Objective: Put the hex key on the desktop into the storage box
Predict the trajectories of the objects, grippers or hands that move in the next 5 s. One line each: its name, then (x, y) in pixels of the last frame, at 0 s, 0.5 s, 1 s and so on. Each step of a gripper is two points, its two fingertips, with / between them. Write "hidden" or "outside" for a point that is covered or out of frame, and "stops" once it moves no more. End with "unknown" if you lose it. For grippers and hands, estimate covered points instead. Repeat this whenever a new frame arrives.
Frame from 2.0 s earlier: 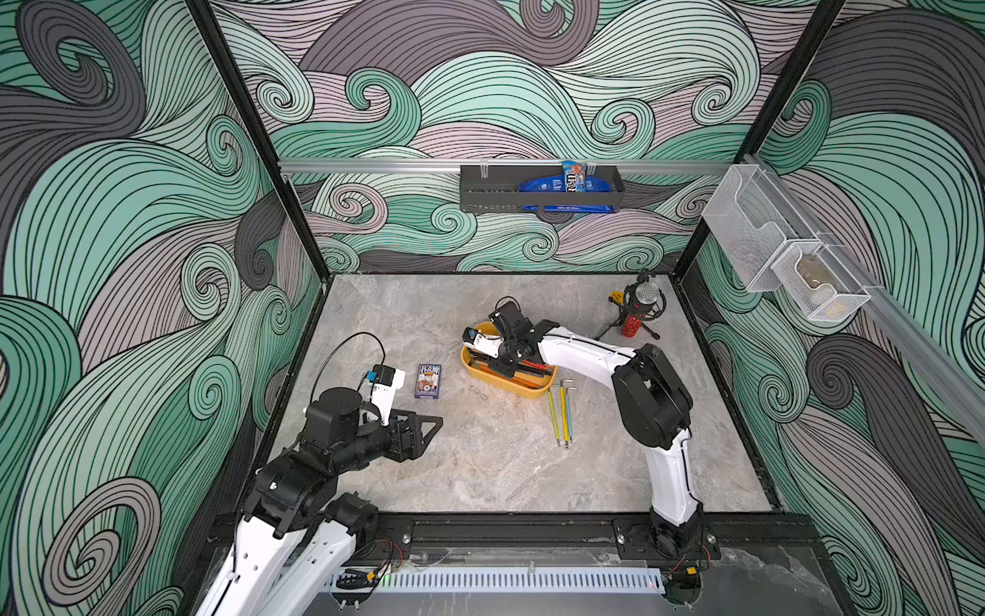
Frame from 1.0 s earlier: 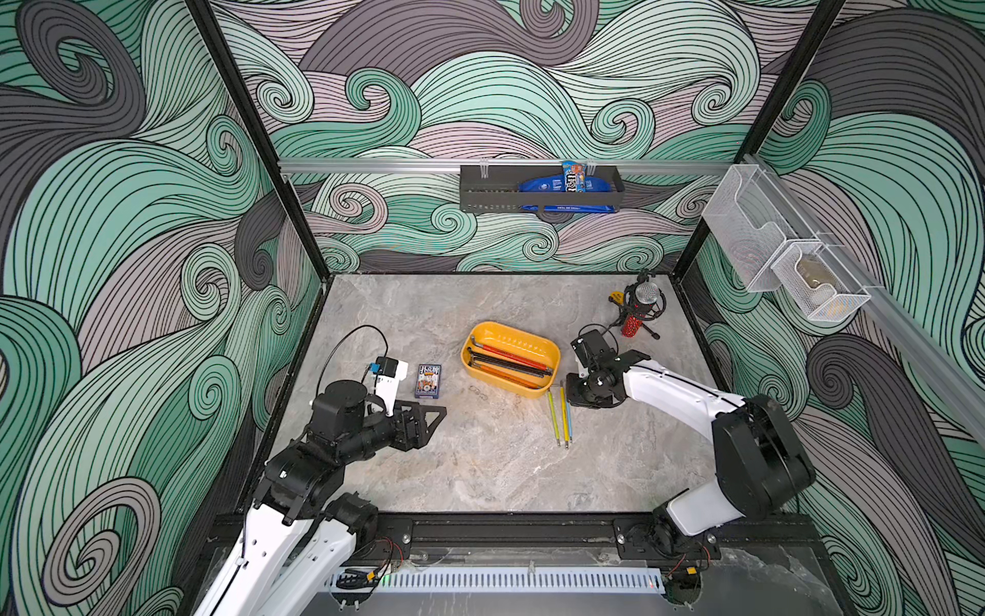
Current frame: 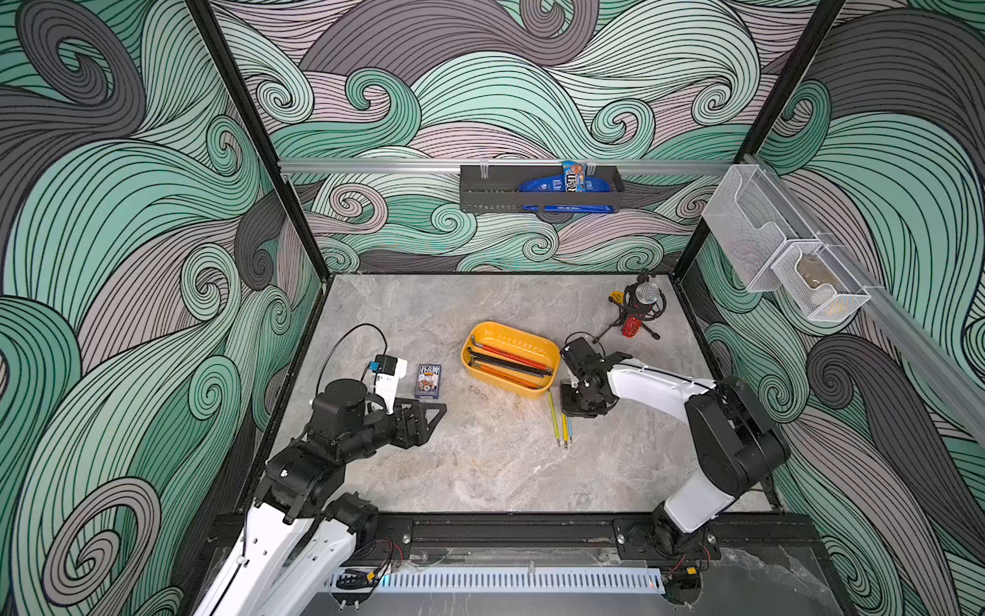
blue hex key: (569, 413) (570, 412) (571, 412) (570, 398) (569, 364) (554, 349) (519, 362) stops
robot's right gripper: (566, 413)/(575, 413) (568, 410)/(576, 410) (570, 403)/(572, 403) (570, 402)/(572, 402) (581, 383)/(582, 383) (539, 321)/(540, 320) (505, 350)/(505, 349) (501, 368)/(501, 368) (501, 362)/(501, 362) (544, 321)/(548, 320) (586, 372)/(601, 375)

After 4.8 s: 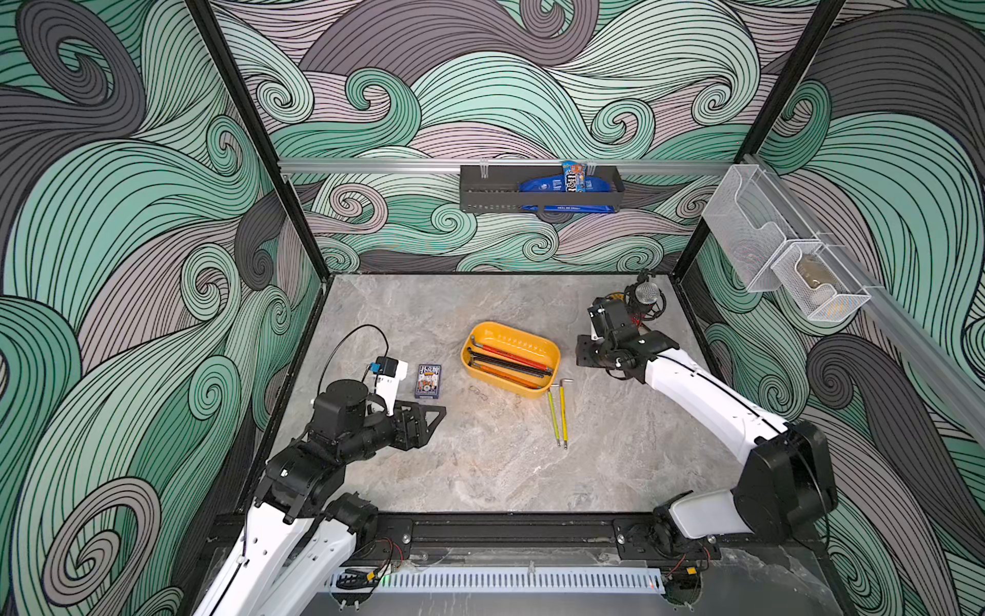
yellow hex key: (563, 413) (563, 413) (563, 413) (564, 414) (566, 414) (566, 414) (574, 408) (568, 368) (536, 342) (521, 364) (512, 372)
robot's right gripper: (577, 350)/(594, 351) (581, 392)/(594, 395) (560, 401)/(574, 403) (561, 406)/(572, 407) (564, 401)/(571, 402) (566, 399)/(569, 400) (571, 398)/(574, 398) (567, 337)/(570, 337) (515, 315)/(517, 314) (500, 352)/(502, 350) (499, 367)/(500, 365)

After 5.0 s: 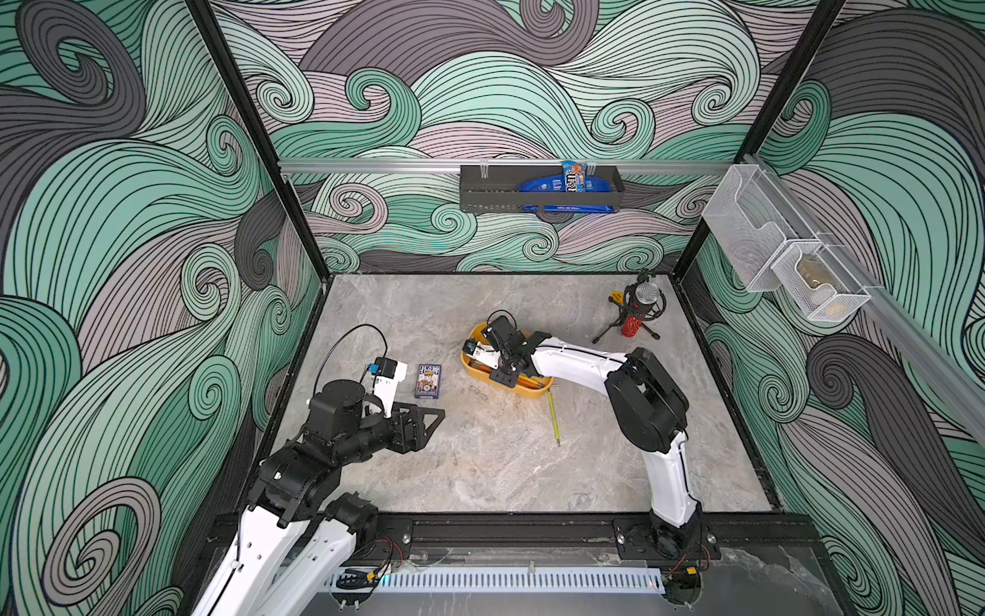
lime green hex key: (554, 416) (554, 416) (554, 416) (554, 416) (554, 416) (554, 416) (563, 414) (560, 413) (567, 411) (579, 391) (554, 339)
robot's right gripper: (499, 368)/(500, 366) (497, 371)/(501, 363) (498, 333)/(508, 323) (553, 372)/(564, 371) (551, 416)/(564, 414) (550, 414)/(560, 413) (554, 405)/(560, 405) (555, 402)/(557, 402) (562, 402)/(564, 402) (577, 380)/(579, 380) (543, 320)/(545, 319)

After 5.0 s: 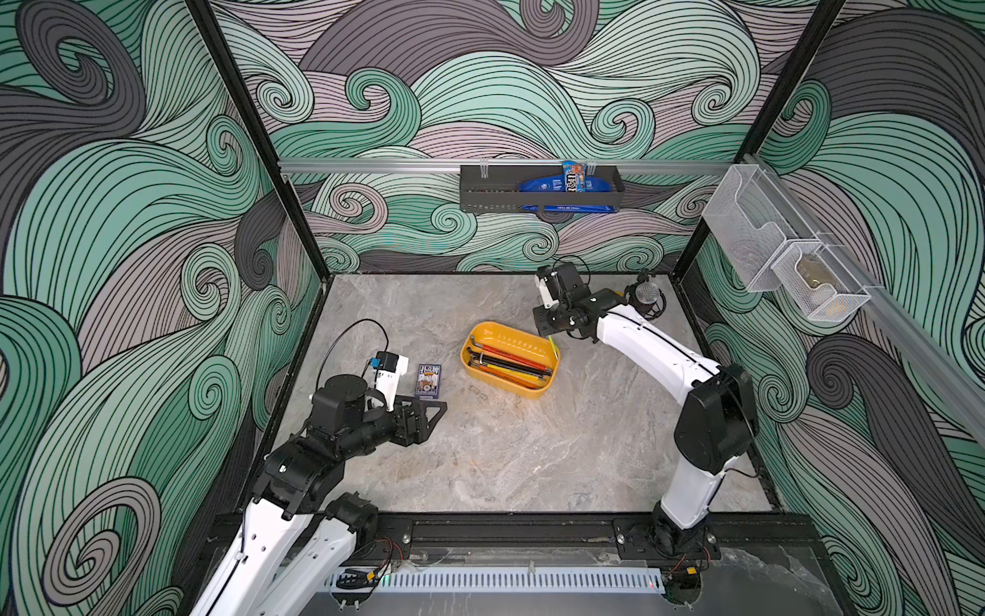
lime green hex key: (554, 339) (529, 358) (512, 369) (506, 372) stops
robot's left gripper: (420, 401)/(445, 406) (420, 404)/(446, 409) (419, 407)/(445, 411) (419, 407)/(445, 411) (417, 400)/(445, 405) (401, 373)/(439, 370) (375, 364)/(416, 353) (378, 349)/(419, 344) (358, 356)/(398, 350) (364, 368)/(403, 365) (360, 349)/(399, 345)
robot's right gripper: (543, 320)/(545, 319) (504, 335)/(506, 334) (500, 367)/(501, 366) (502, 371)/(503, 369) (498, 345)/(513, 330) (584, 344)/(625, 343) (626, 374)/(667, 382) (635, 357)/(676, 365) (637, 350)/(677, 359) (634, 347)/(674, 354) (632, 344)/(672, 351)

